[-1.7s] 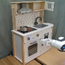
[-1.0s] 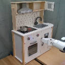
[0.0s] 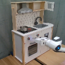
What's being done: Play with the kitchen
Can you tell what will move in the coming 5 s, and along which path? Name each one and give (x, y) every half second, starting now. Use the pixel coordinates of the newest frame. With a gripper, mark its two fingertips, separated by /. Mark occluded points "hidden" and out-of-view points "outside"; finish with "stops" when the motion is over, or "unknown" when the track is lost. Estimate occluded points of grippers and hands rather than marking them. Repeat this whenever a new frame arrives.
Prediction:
gripper: (35, 38)/(40, 37) (33, 39)/(38, 38) (31, 39)/(36, 37) (29, 38)/(33, 37) (26, 39)/(31, 37) (27, 39)/(29, 38) (28, 38)/(28, 38) stops

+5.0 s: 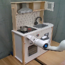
gripper: (28, 38)/(28, 38) (28, 38)/(28, 38) (28, 38)/(28, 38) (28, 37)/(28, 40) (28, 38)/(30, 42) (30, 38)/(32, 43) (33, 39)/(34, 43) (36, 39)/(37, 44) (38, 39)/(39, 44) (40, 38)/(40, 44) (41, 39)/(41, 44)

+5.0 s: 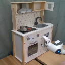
white oven door with window: (33, 50) (33, 50) (33, 50) (33, 50) (33, 50) (33, 50) (33, 50) (33, 50) (33, 50) (34, 50) (35, 51)
gripper: (41, 39)/(41, 44) (40, 39)/(40, 44) (39, 38)/(40, 43) (38, 39)/(39, 43) (36, 39)/(37, 43) (37, 41)/(37, 41) (36, 39)/(37, 44) (35, 39)/(36, 44) (35, 42)/(35, 42) (36, 42)/(36, 42) (38, 43)/(38, 43)

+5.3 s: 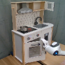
white oven door with window: (35, 52) (35, 52) (36, 52) (36, 53) (36, 53) (36, 53) (36, 53) (36, 52) stops
gripper: (39, 44)/(39, 44) (40, 44)/(40, 44) (40, 44)/(40, 44) (40, 45)/(40, 45) (40, 45)/(40, 46) (39, 43)/(39, 48) (38, 43)/(37, 49) (39, 39)/(38, 45) (39, 36)/(39, 41) (39, 33)/(40, 39) (40, 30)/(41, 36)

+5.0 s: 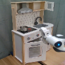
gripper: (40, 30)/(41, 36) (41, 27)/(43, 33) (43, 25)/(45, 30) (44, 24)/(47, 29) (45, 25)/(48, 29) (45, 26)/(49, 30) (45, 26)/(50, 29) (46, 26)/(51, 29) (45, 27)/(51, 29) (44, 30)/(50, 31) (43, 32)/(49, 32)

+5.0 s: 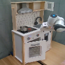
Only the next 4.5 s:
gripper: (43, 32)/(49, 32) (42, 33)/(48, 32) (41, 34)/(47, 34) (40, 36)/(45, 35) (42, 36)/(42, 36) (42, 37)/(42, 37) (41, 38)/(41, 38) (41, 40)/(41, 40) (41, 41)/(41, 41) (40, 43)/(40, 43)

